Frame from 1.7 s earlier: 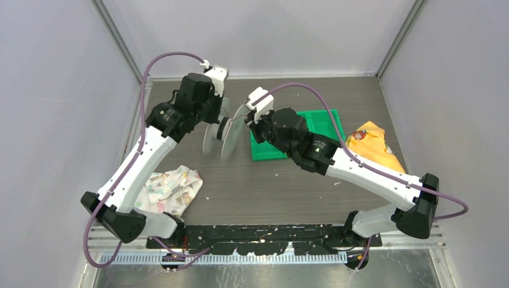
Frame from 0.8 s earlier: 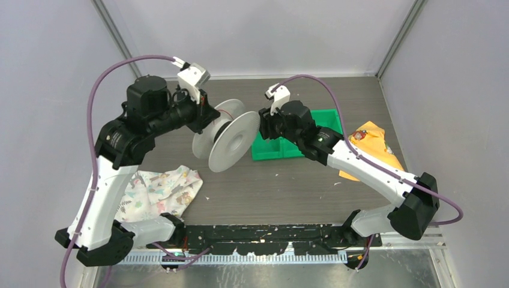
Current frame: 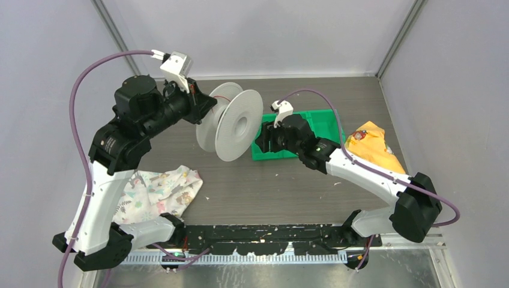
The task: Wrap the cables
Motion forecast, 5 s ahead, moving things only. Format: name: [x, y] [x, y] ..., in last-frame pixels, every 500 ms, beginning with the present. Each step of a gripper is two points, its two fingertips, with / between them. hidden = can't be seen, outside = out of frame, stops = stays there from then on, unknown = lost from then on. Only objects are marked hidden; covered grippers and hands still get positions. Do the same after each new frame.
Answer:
white plastic spool: [229, 121] [227, 115] [227, 114] [227, 114] [225, 109] [219, 115] [222, 130] [226, 152] [229, 169] [233, 172] [236, 173]
thin red cable: [222, 104] [216, 99] [215, 97] [215, 97] [212, 94] [213, 112] [222, 128] [231, 144] [237, 155] [240, 157] [240, 158]
robot's left gripper: [215, 98]/[216, 99] [208, 92]/[209, 92] [209, 91]/[210, 91] [209, 91]/[209, 91] [206, 87]/[207, 87] [201, 100]/[202, 99] [209, 106]/[210, 106] [224, 133]/[224, 134] [229, 145]/[230, 146] [235, 149]/[235, 150] [237, 150]/[237, 150]
robot's right gripper: [257, 141]/[268, 137] [257, 135]/[269, 131] [258, 123]/[271, 123] [250, 114]/[258, 114] [249, 125]/[249, 125] [220, 146]/[220, 146] [221, 141]/[222, 141] [233, 151]/[233, 151] [243, 160]/[243, 160] stops

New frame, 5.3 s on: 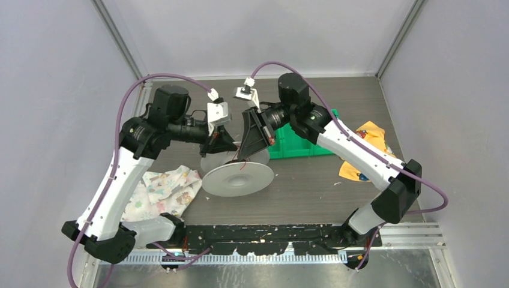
white plastic spool: [237, 170] [233, 170] [231, 176] [232, 180] [232, 182] [233, 169] [231, 155] [224, 149] [222, 129] [221, 130] [220, 137]
thin red cable: [238, 160] [234, 159] [236, 160] [241, 154] [240, 150] [239, 142] hidden hidden hidden hidden hidden
robot's left gripper: [237, 147]/[238, 148] [237, 150]/[237, 151] [243, 154]/[242, 155] [243, 150]/[243, 150] [243, 150]/[243, 150] [236, 134]/[236, 134] [240, 127]/[240, 127] [234, 121]/[234, 120] [230, 100]/[230, 100] [228, 101]/[228, 101] [226, 111]/[226, 110]
robot's right gripper: [239, 157]/[239, 157] [237, 151]/[237, 151] [242, 155]/[241, 155] [245, 153]/[245, 153] [244, 149]/[244, 149] [237, 136]/[236, 136] [242, 145]/[242, 145] [239, 150]/[239, 150] [233, 145]/[233, 145] [229, 144]/[229, 144] [228, 153]/[228, 153]

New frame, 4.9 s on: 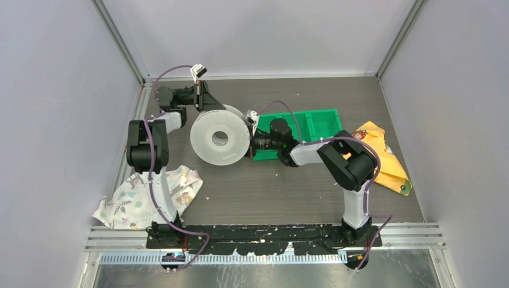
white plastic spool: [220, 135] [218, 145] [217, 149] [206, 153] stops
robot's left gripper: [226, 109]/[226, 108] [222, 121]/[222, 120] [222, 125]/[221, 123] [217, 128]/[214, 117] [206, 121]/[202, 110] [197, 117]/[195, 105] [189, 120]/[200, 110] [189, 129]/[201, 118] [190, 128]/[203, 117] [189, 125]/[203, 114] [181, 108]/[198, 101]
robot's right gripper: [228, 151]/[228, 151] [228, 161]/[228, 161] [228, 162]/[228, 162] [224, 158]/[224, 158] [220, 166]/[220, 166] [220, 162]/[220, 162] [219, 162]/[220, 161] [216, 166]/[222, 158] [219, 167]/[226, 159] [224, 165]/[233, 155] [240, 147]/[259, 134]

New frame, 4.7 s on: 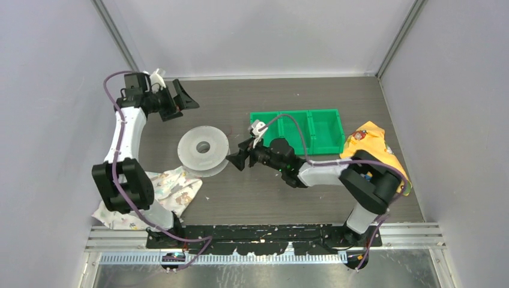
robot's left gripper: [183, 114]/[198, 105] [185, 112]/[205, 107] [167, 135]/[190, 127] stops
robot's right gripper: [227, 157]/[238, 145] [263, 134]/[286, 122] [327, 108]/[353, 115] [325, 114]/[351, 122] [324, 115]/[349, 122] [322, 117]/[347, 125] stops

